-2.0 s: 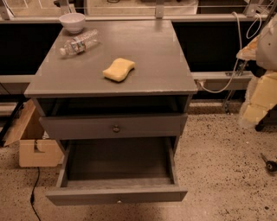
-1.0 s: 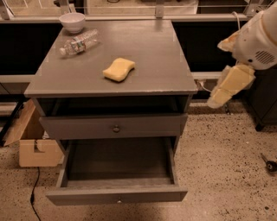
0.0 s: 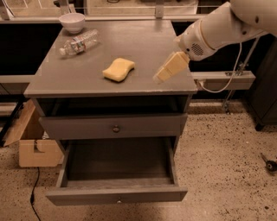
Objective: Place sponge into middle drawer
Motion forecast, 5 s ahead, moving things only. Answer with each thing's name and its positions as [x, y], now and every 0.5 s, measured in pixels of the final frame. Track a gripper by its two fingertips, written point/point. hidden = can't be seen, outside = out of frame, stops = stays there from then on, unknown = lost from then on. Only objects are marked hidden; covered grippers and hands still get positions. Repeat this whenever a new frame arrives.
yellow sponge: [119, 70] [119, 70] [119, 70] [119, 70] [119, 70] [119, 70] [119, 70] [118, 70] [116, 70] [127, 68] [145, 67]
robot gripper with yellow fingers: [157, 80]/[175, 40] [152, 81]/[170, 41] [140, 79]/[159, 44] [131, 79]/[151, 47] [122, 79]/[144, 49] [117, 80]/[138, 50] [112, 81]/[132, 50] [110, 81]/[127, 54] [110, 79]/[120, 60] [125, 71]/[129, 59] [142, 66]/[143, 59]

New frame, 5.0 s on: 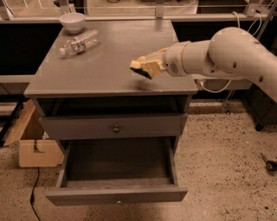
yellow sponge: [145, 67] [146, 68] [144, 80] [142, 100] [144, 127] [154, 136] [151, 144] [136, 153] [127, 157] [123, 158] [122, 159]
robot gripper with yellow fingers: [142, 66]/[143, 59] [144, 66]/[145, 59] [142, 77]/[143, 71] [139, 97]/[141, 90] [140, 123]/[143, 116] [150, 132]/[153, 126] [148, 139]/[151, 134] [132, 150]/[134, 145] [123, 155]/[126, 149] [119, 155]/[122, 150] [118, 156]/[120, 151]

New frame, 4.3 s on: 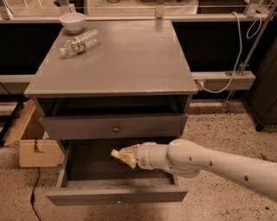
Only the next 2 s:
yellow sponge: [124, 158] [122, 158] [121, 159] [121, 160] [123, 164]
robot gripper with yellow fingers: [120, 155]/[122, 150] [119, 156]/[121, 150] [117, 156]/[119, 151] [116, 158]/[120, 151] [116, 161]/[122, 149]

